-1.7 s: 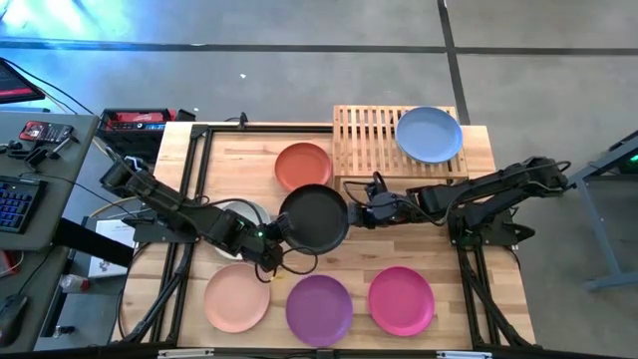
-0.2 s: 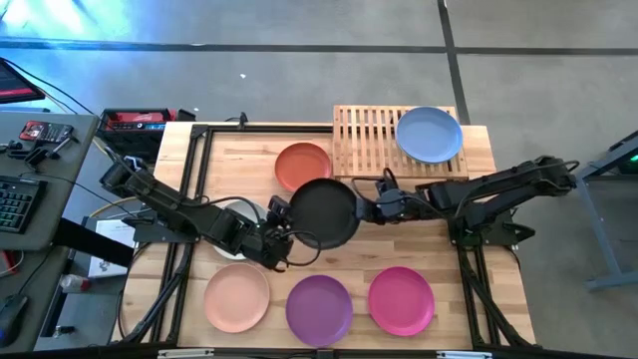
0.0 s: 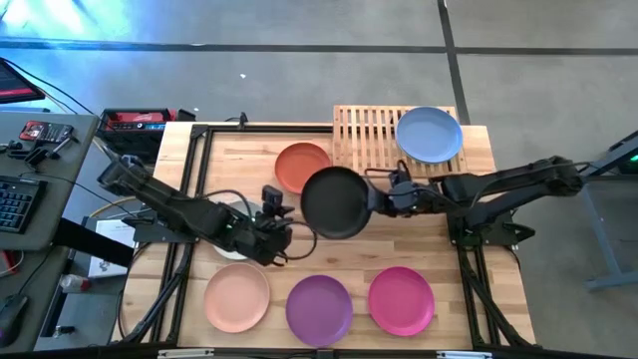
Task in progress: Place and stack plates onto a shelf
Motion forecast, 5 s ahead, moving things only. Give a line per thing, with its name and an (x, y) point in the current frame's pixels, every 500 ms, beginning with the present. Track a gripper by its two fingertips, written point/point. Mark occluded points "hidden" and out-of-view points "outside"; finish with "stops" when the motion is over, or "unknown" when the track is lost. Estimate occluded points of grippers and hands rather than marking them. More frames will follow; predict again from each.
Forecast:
black plate: (336, 202) (376, 161) (409, 140) (428, 130) (430, 128) (429, 129) (429, 132) (431, 134) (432, 135) (429, 133) (427, 133)
robot's left gripper: (294, 208)/(293, 217) (290, 195)/(290, 204) (290, 197)/(290, 206) (291, 182)/(292, 191) (290, 168)/(292, 177) stops
robot's right gripper: (365, 204)/(365, 204) (400, 172)/(400, 172) (435, 156)/(435, 156) (450, 151)/(450, 151) (450, 149)/(450, 149) (450, 148)/(451, 149) (445, 147)/(448, 151) (445, 150)/(448, 153) (448, 154)/(451, 157) (445, 150)/(448, 153) (440, 157)/(443, 160)

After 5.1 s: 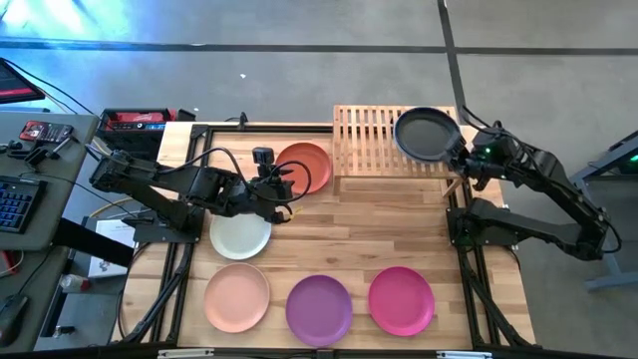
robot's left gripper: (293, 170)/(294, 179) (293, 175)/(294, 184) (278, 175)/(281, 184) (277, 186)/(279, 194) (275, 191)/(278, 199) (275, 197)/(278, 205) stops
robot's right gripper: (440, 158)/(443, 162) (418, 160)/(419, 163) (383, 188)/(385, 190) (368, 248)/(372, 249) (363, 290)/(368, 291) (352, 301)/(357, 301) (369, 297)/(374, 296) (369, 302)/(374, 300) stops

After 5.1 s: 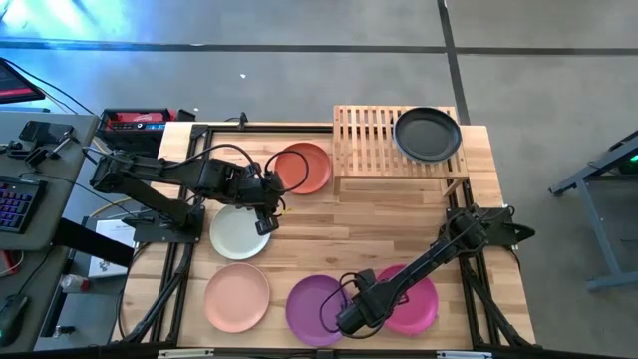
bright pink plate: (405, 299) (401, 290) (398, 280) (381, 254) (364, 229) (364, 179) (385, 117) (398, 109) (409, 115) (418, 122) (422, 129)
robot's left gripper: (275, 197)/(278, 205) (275, 197)/(278, 205) (275, 197)/(278, 205) (275, 197)/(278, 205) (275, 197)/(278, 205) (276, 195)/(278, 203) (274, 181)/(277, 189) (271, 167)/(275, 174) (268, 159)/(272, 166) stops
robot's right gripper: (372, 304)/(373, 303) (373, 303)/(373, 303) (373, 288)/(373, 288) (349, 281)/(349, 281) (343, 248)/(343, 248) (348, 197)/(348, 197) (370, 138)/(370, 138) (383, 109)/(383, 109) (397, 129)/(397, 129) (401, 142)/(401, 142) (402, 146)/(402, 146)

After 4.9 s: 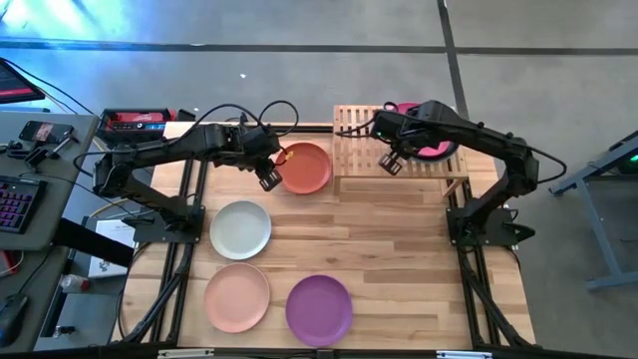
bright pink plate: (422, 130) (424, 127) (425, 124) (429, 124) (450, 122) (437, 124) (426, 131) stops
robot's left gripper: (267, 158)/(272, 164) (267, 158)/(272, 164) (268, 158)/(272, 164) (268, 158)/(272, 164) (268, 158)/(272, 164) (268, 158)/(272, 164) (267, 158)/(272, 164) (267, 158)/(272, 164) (269, 162)/(273, 168) (274, 172)/(277, 179) (271, 189)/(272, 196)
robot's right gripper: (401, 147)/(401, 147) (410, 141)/(410, 141) (410, 141)/(410, 141) (413, 141)/(413, 141) (436, 141)/(436, 141) (426, 146)/(426, 146) (418, 155)/(418, 155) (418, 157)/(419, 156) (416, 161)/(420, 153) (411, 156)/(417, 149) (410, 136)/(417, 130)

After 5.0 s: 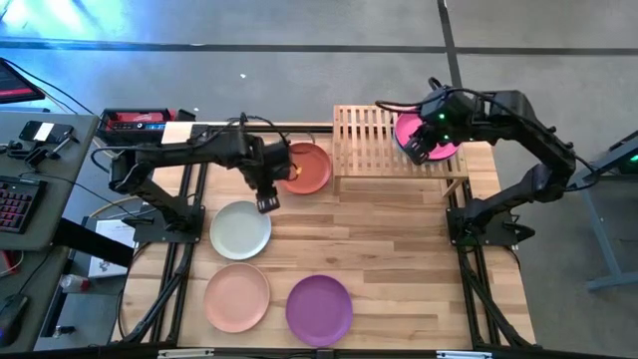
white plate: (240, 229) (240, 229) (240, 229) (240, 229) (240, 229) (240, 229) (247, 218) (251, 215) (266, 191) (280, 168) (295, 144)
robot's left gripper: (271, 189)/(272, 196) (268, 201)/(273, 206) (267, 216)/(273, 221) (267, 233)/(273, 239) (266, 236)/(271, 241) (265, 236)/(270, 241) (267, 238)/(268, 238) (266, 238)/(266, 238) (268, 217)/(268, 217) (265, 192)/(265, 192) (274, 168)/(274, 168)
robot's right gripper: (410, 136)/(417, 130) (407, 142)/(414, 137) (407, 142)/(414, 138) (403, 155)/(409, 150) (401, 166)/(407, 159) (401, 168)/(407, 161) (401, 167)/(407, 161) (402, 162)/(408, 156) (403, 154)/(410, 148) (389, 129)/(396, 124) (363, 104)/(370, 99)

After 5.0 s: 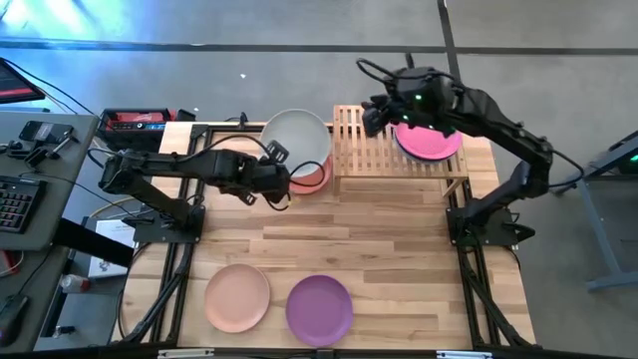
white plate: (295, 144) (310, 148) (317, 147) (323, 147) (324, 149) (330, 152) (348, 134) (359, 128) stops
robot's left gripper: (274, 168)/(274, 168) (284, 166)/(284, 166) (290, 165)/(290, 165) (295, 164)/(295, 164) (297, 167)/(296, 168) (296, 163)/(294, 169) stops
robot's right gripper: (363, 104)/(370, 99) (351, 130)/(359, 127) (348, 136)/(355, 133) (354, 140)/(355, 139) (354, 140)/(354, 140) (359, 138)/(359, 138) (374, 120)/(374, 120) (379, 113)/(379, 113) stops

